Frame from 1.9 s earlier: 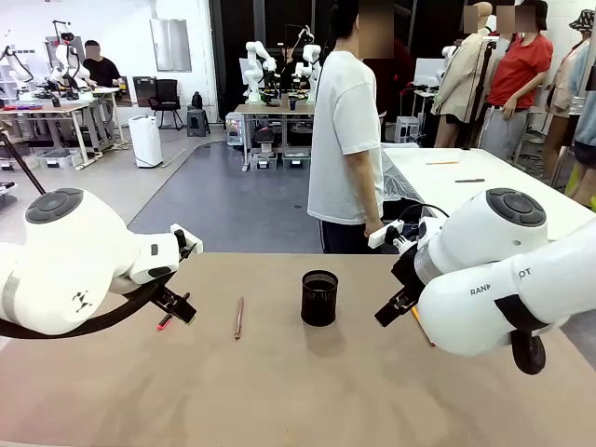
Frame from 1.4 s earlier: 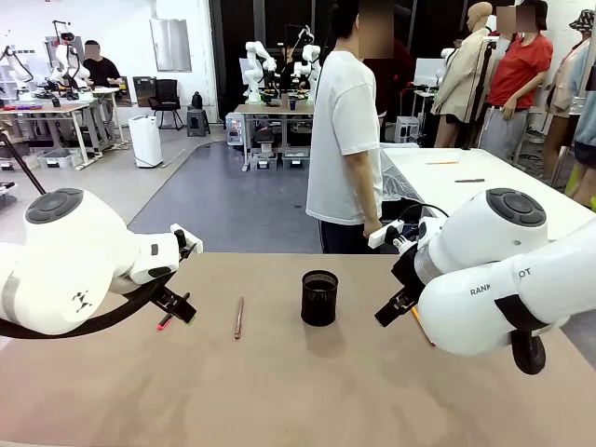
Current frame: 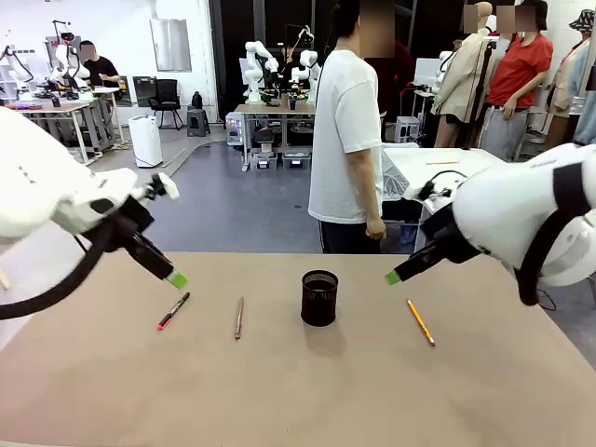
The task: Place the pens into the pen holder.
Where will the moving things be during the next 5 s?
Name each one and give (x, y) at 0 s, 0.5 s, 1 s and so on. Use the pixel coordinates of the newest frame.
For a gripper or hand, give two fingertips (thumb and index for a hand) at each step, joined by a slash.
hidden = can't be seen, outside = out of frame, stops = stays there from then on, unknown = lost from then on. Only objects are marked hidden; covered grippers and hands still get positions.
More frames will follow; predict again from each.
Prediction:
robot's left gripper: (185, 287)/(171, 270) (148, 251)/(143, 229) (145, 247)/(140, 224) (145, 248)/(140, 225) (140, 247)/(137, 225) (134, 237)/(133, 215) (129, 221)/(130, 200) (130, 222)/(130, 201) (130, 221)/(130, 200) (130, 221)/(130, 200) (169, 231)/(154, 216)
robot's right gripper: (410, 268)/(387, 283) (434, 243)/(416, 254) (435, 239)/(417, 250) (429, 243)/(413, 255) (417, 241)/(404, 258) (448, 201)/(437, 218) (464, 211)/(459, 227) stops

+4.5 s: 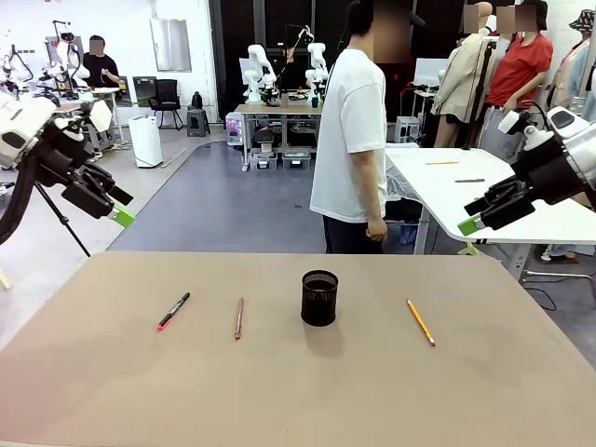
yellow pencil: (442, 163) (442, 163) (442, 159) (442, 151) (419, 158) (413, 166) (418, 172) (421, 166) (425, 160) (425, 155) (410, 157)
hand on the left: (386, 237)/(381, 239) (374, 239)/(368, 242) (375, 231)/(370, 234) (402, 207)/(398, 213) (419, 164)/(414, 168) (414, 166)/(409, 170) (419, 171)/(415, 176) (424, 166)/(419, 171) (428, 161)/(423, 167) (432, 159)/(426, 165) (444, 173)/(441, 180)
hand on the right: outside (440, 131)/(448, 130) (445, 140)/(451, 142) (439, 148)/(445, 148) (414, 156)/(420, 158) (409, 160)/(413, 163) (416, 164)/(421, 166) (416, 160)/(421, 162) (416, 155)/(421, 158) (415, 153)/(420, 156) (407, 156)/(410, 160)
robot's left gripper: (130, 221)/(130, 200) (169, 231)/(154, 216) (222, 245)/(194, 239) (233, 256)/(204, 250) (234, 266)/(201, 261) (253, 295)/(218, 293) (258, 298)/(224, 296) (260, 302)/(225, 300) (259, 305)/(224, 304) (257, 311)/(223, 310) (250, 312)/(232, 312)

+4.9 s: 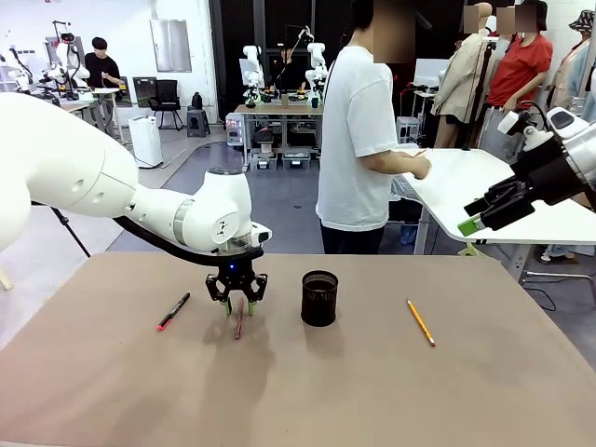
pink pencil: (239, 318) (243, 318) (254, 310) (258, 291) (261, 272) (263, 269) (261, 254) (252, 217) (248, 211) (244, 205) (231, 206)
brownish pink pencil: hidden hidden (459, 185) (428, 171) (397, 157) (391, 155) (384, 163) (366, 179) (341, 207) (315, 236) (313, 282)
yellow pencil: (413, 157) (399, 155) hidden hidden (390, 153) (390, 155) (385, 163) (373, 180) (382, 188) (391, 196) (401, 201)
hand on the left: (430, 166)/(426, 174) (480, 193)/(482, 196) (455, 186)/(451, 192) (427, 174)/(422, 181) (399, 162)/(394, 170) (397, 156)/(394, 163) (392, 160)/(390, 167) (372, 177)/(369, 183) (341, 194)/(338, 200) (311, 212)/(307, 217) (314, 264)/(310, 270)
hand on the right: (410, 156)/(414, 159) (398, 156)/(399, 162) outside outside (392, 152)/(395, 156) (393, 152)/(395, 157) (388, 158)/(388, 165) (374, 174)/(370, 183) (382, 183)/(378, 192) (390, 193)/(387, 200) (399, 198)/(397, 206)
robot's left gripper: (251, 312)/(230, 312) (244, 313)/(240, 313) (263, 303)/(259, 303) (268, 277)/(266, 277) (270, 260)/(268, 260) (271, 262)/(269, 262) (273, 245)/(273, 244) (257, 211)/(259, 210) (273, 206)/(275, 205) (254, 199)/(255, 198) (234, 198)/(235, 197)

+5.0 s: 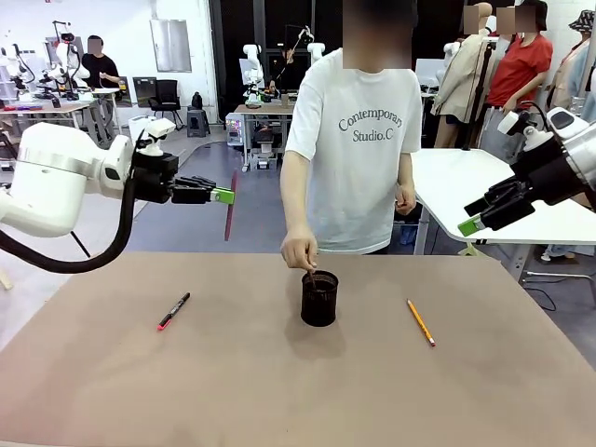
pink pencil: (231, 206) (232, 206) (233, 206) (233, 206) (233, 206) (233, 206) (233, 206) (233, 206) (233, 206) (235, 207) (263, 208)
yellow pencil: (401, 201) (384, 200) (355, 201) (311, 242) (307, 277) (309, 283) stops
black marker with red cap: (403, 203) (385, 201) (359, 202) (385, 215) (386, 206) (366, 200) (356, 206) (305, 250) (317, 291) stops
hand on the left: (314, 264)/(310, 270) (346, 202)/(338, 220) (348, 196)/(347, 202) (298, 217)/(295, 225) (303, 261)/(298, 267) (348, 197)/(342, 212) (348, 204)/(346, 210) (294, 226)/(288, 234) (309, 249)/(299, 256) (305, 249)/(299, 254) (302, 248)/(298, 254)
hand on the right: (399, 198)/(397, 206) (381, 197)/(376, 204) (357, 199)/(349, 208) (384, 208)/(379, 218) (385, 200)/(382, 210) (362, 197)/(356, 206) (355, 204)/(350, 211) (384, 232)/(384, 238) (396, 246)/(400, 252) stops
robot's left gripper: (234, 198)/(235, 197) (236, 198)/(237, 197) (236, 198)/(237, 197) (236, 198)/(237, 197) (236, 198)/(237, 197) (236, 198)/(237, 197) (236, 198)/(237, 197) (236, 198)/(237, 197) (236, 198)/(237, 197) (236, 198)/(237, 197) (266, 201)/(267, 200)

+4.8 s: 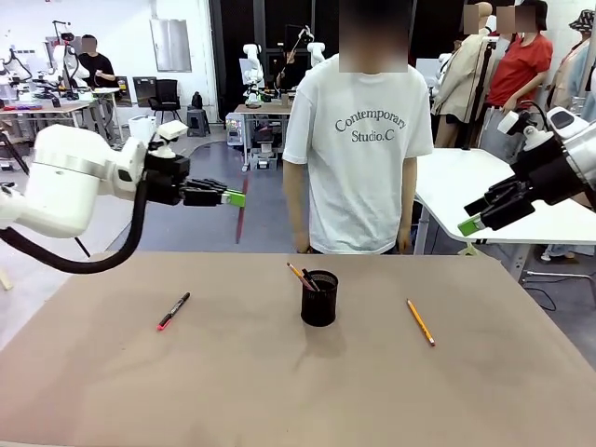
pink pencil: (242, 209) (295, 208) (299, 208) (302, 209) (314, 223) (321, 236) (321, 263) (319, 287) stops
hand on the left: (308, 249)/(304, 254) (292, 248)/(289, 253) outside outside outside outside outside outside outside outside outside
robot's left gripper: (243, 201)/(244, 199) (296, 200)/(297, 198) (304, 200)/(305, 198) (304, 200)/(305, 199) (316, 219)/(317, 217) (323, 233)/(324, 231) (324, 239)/(328, 234) (319, 240)/(328, 227) (315, 239)/(327, 223) (316, 241)/(327, 226) (301, 222)/(314, 212)

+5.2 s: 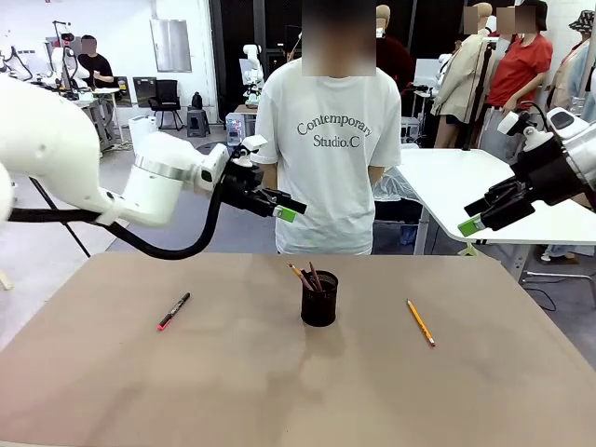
robot's left gripper: (295, 218)/(304, 209) (266, 223)/(274, 212) (211, 239)/(198, 228) (205, 264)/(183, 256) (206, 265)/(183, 256) (201, 264)/(176, 255) (184, 279)/(157, 268) (179, 296)/(151, 285) (190, 296)/(161, 286) (189, 296)/(161, 286) (191, 303)/(163, 293)

